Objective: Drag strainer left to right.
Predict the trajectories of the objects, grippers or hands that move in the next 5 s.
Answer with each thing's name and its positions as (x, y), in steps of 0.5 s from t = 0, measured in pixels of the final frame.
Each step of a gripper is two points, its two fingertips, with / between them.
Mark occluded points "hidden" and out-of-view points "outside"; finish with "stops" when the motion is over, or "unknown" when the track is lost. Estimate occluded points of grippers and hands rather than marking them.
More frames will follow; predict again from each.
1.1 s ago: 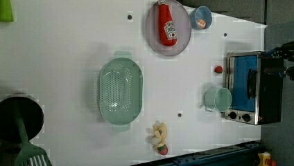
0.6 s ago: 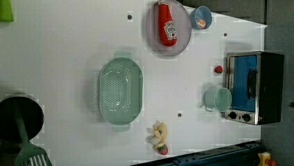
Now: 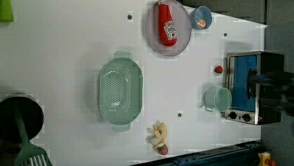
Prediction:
green plastic strainer: (120, 91) (120, 91) (120, 91) (120, 91) (122, 92) (127, 90) (138, 88) (151, 89) (161, 89) (171, 88) (183, 88)
robot gripper: (248, 79)/(260, 101) (169, 87)/(182, 110) (128, 88)/(138, 111) (118, 84)/(124, 107) (127, 83)/(131, 104) (134, 78)/(138, 99) (142, 79)/(145, 100) (153, 80)/(155, 100) (165, 79)/(167, 98) (176, 78)/(178, 97) (187, 77)/(189, 96)

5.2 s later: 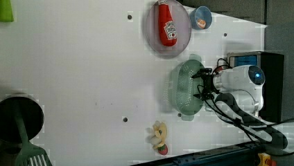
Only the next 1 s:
green plastic strainer: (187, 88) (198, 91) (198, 91)
robot gripper: (191, 77)/(193, 95) (199, 82)/(202, 100) (197, 83)/(204, 100)

